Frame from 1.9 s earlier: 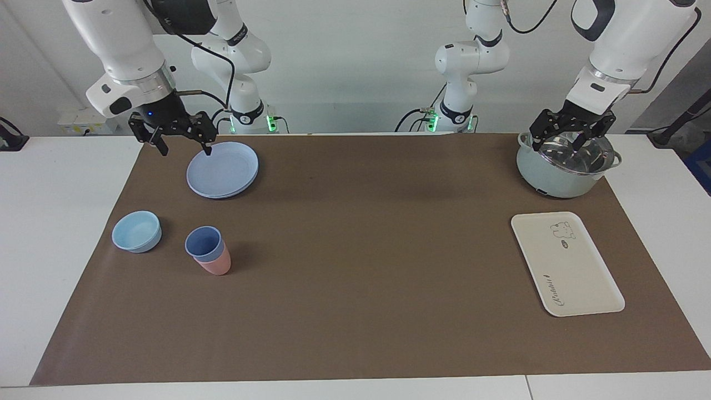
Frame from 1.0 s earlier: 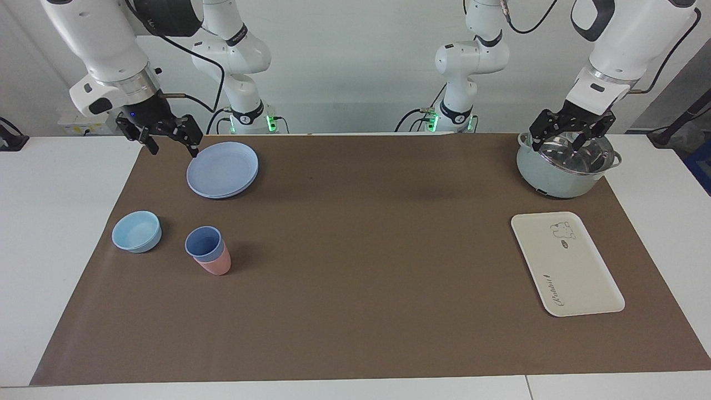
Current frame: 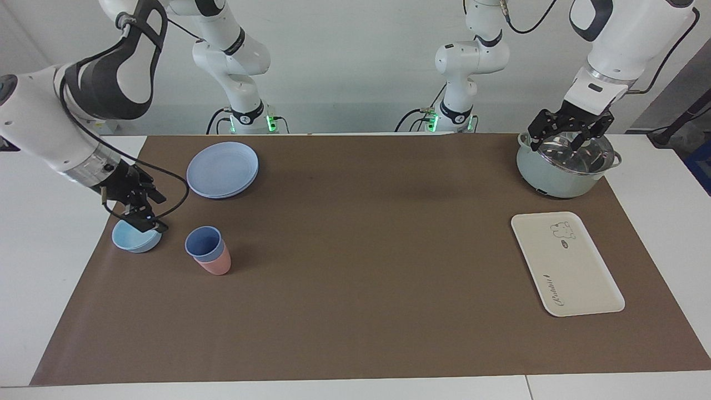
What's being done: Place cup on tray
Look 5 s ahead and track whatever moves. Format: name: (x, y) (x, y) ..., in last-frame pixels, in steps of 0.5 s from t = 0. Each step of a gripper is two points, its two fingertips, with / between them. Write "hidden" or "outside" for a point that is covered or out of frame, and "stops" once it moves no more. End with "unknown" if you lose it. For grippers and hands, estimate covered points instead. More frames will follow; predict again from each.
blue cup: (207, 248) (207, 248) (207, 248) (207, 248) (207, 248) (210, 246) (220, 241) (239, 230) (281, 203) (319, 191) (328, 189)
pink cup: (211, 254) (211, 254) (211, 254) (211, 254) (211, 254) (213, 253) (220, 249) (239, 240) (279, 216) (314, 204) (322, 203)
robot's left gripper: (536, 147)/(574, 147) (536, 147)/(574, 147) (536, 147)/(573, 147) (535, 147)/(573, 147) (535, 147)/(573, 147) (535, 147)/(573, 147) (538, 147)/(575, 147) (522, 149)/(557, 147) (450, 162)/(479, 157) (370, 158)/(395, 156) (336, 179)/(357, 178)
robot's right gripper: (162, 202)/(164, 228) (159, 228)/(159, 258) (174, 252)/(175, 281) (195, 251)/(198, 279) (207, 247)/(209, 275) (213, 243)/(215, 270) (224, 241)/(225, 267) (242, 234)/(246, 255) (281, 208)/(289, 229) (315, 196)/(323, 219) (325, 194)/(332, 217)

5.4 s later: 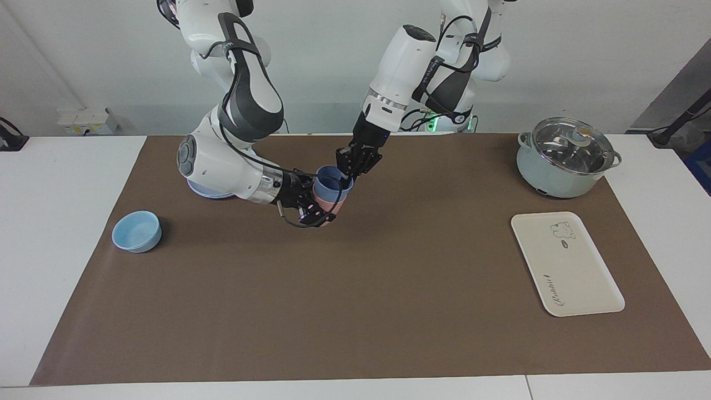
blue cup: (332, 189) (344, 176) (438, 174) (540, 192) (571, 217) (561, 233) stops
pink cup: (327, 202) (326, 204) (292, 215) (262, 241) (239, 254) (228, 255) (222, 256) (214, 256) (208, 254) (204, 252) (202, 252)
robot's left gripper: (342, 187)/(347, 186) (354, 174)/(355, 174) (452, 166)/(453, 166) (559, 187)/(560, 186) (587, 211)/(588, 210) (574, 229)/(575, 228) (565, 227)/(580, 223) (565, 173)/(595, 173) (506, 159)/(541, 162) (513, 148)/(551, 150) (512, 151)/(551, 154)
robot's right gripper: (325, 195)/(333, 218) (326, 197)/(333, 220) (297, 208)/(297, 233) (270, 234)/(266, 260) (250, 246)/(245, 272) (239, 249)/(234, 273) (233, 249)/(227, 273) (225, 247)/(218, 275) (207, 243)/(202, 270) (172, 238)/(184, 256) (157, 238)/(178, 250)

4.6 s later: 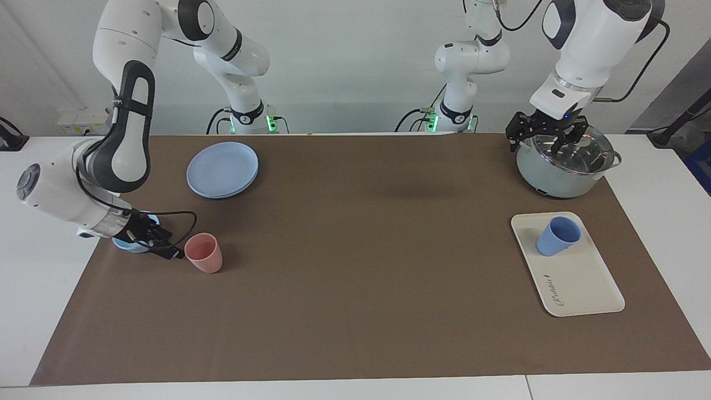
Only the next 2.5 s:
robot's right gripper: (170, 238)/(183, 255) (154, 237)/(176, 248) (145, 225)/(178, 227) (174, 196)/(212, 195) (162, 168)/(203, 168) (159, 154)/(200, 155)

